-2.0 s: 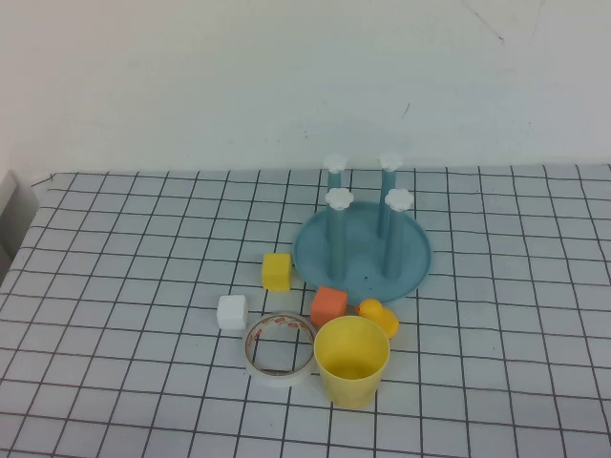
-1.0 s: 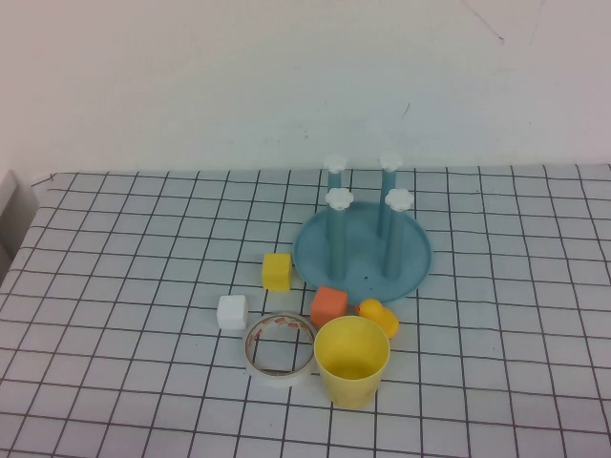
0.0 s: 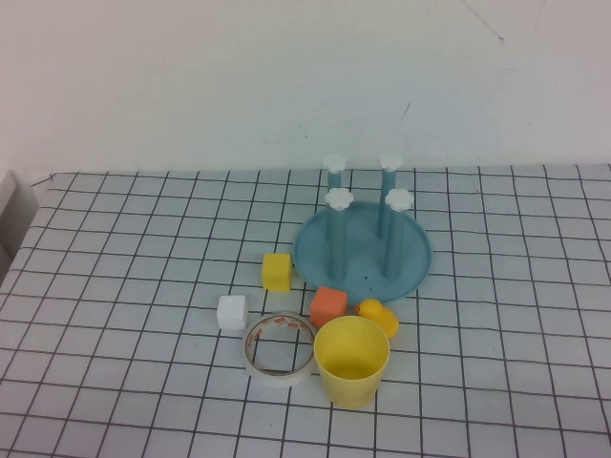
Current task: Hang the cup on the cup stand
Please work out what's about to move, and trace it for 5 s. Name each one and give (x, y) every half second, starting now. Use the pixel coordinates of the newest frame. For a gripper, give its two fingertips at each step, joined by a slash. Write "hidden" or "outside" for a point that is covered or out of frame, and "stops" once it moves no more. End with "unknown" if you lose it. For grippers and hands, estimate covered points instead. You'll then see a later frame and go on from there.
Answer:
yellow plastic cup: (351, 362) (351, 362) (351, 362) (351, 362) (351, 362) (352, 362) (343, 346) (317, 302) (299, 258) (299, 228) (308, 219)
robot's left gripper: outside outside (83, 372)/(83, 372) (244, 321)/(244, 322) (324, 317)/(357, 340) (326, 343)/(350, 356) (336, 327)/(337, 328) (306, 215)/(307, 216) (267, 212)/(268, 213) (279, 177)/(280, 177) (280, 168)/(281, 169)
robot's right gripper: outside outside outside outside outside outside outside outside outside outside/(606, 376) (506, 182)/(503, 246)

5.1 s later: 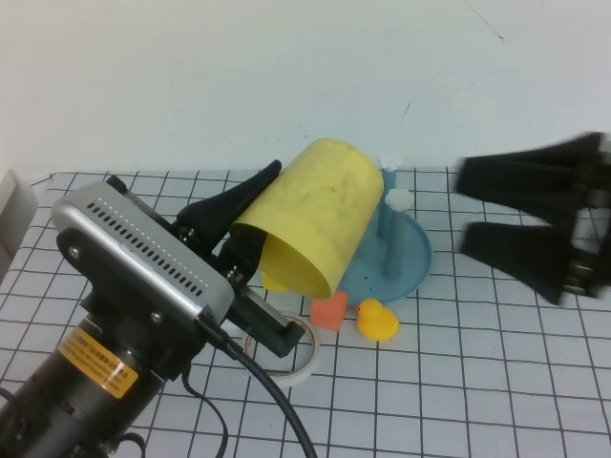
yellow plastic cup: (309, 218) (304, 207) (298, 197) (323, 121) (336, 87) (330, 112) (341, 134) (344, 136) (334, 185) (342, 190) (340, 188)
robot's left gripper: (279, 166)/(280, 167) (263, 156)/(265, 157) (243, 148)/(247, 150) (223, 164)/(275, 190) (183, 253)/(185, 254) outside outside outside outside outside outside
robot's right gripper: (453, 177)/(460, 236) (279, 146)/(307, 199) (251, 141)/(279, 185) (289, 73)/(337, 79) (289, 84)/(337, 61) (291, 95)/(337, 76) (306, 127)/(351, 110) (311, 127)/(357, 110) (307, 129)/(358, 108) (378, 35)/(381, 34) (371, 124)/(371, 124)

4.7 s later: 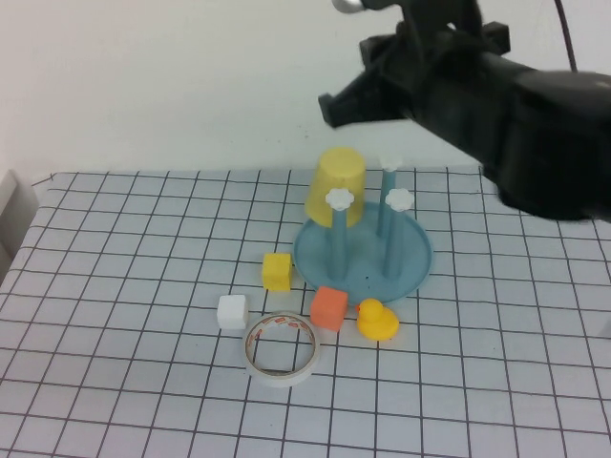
robot's right gripper: (367, 56)/(367, 56) (421, 185)/(421, 185) (523, 344)/(523, 344) outside outside outside outside outside stops

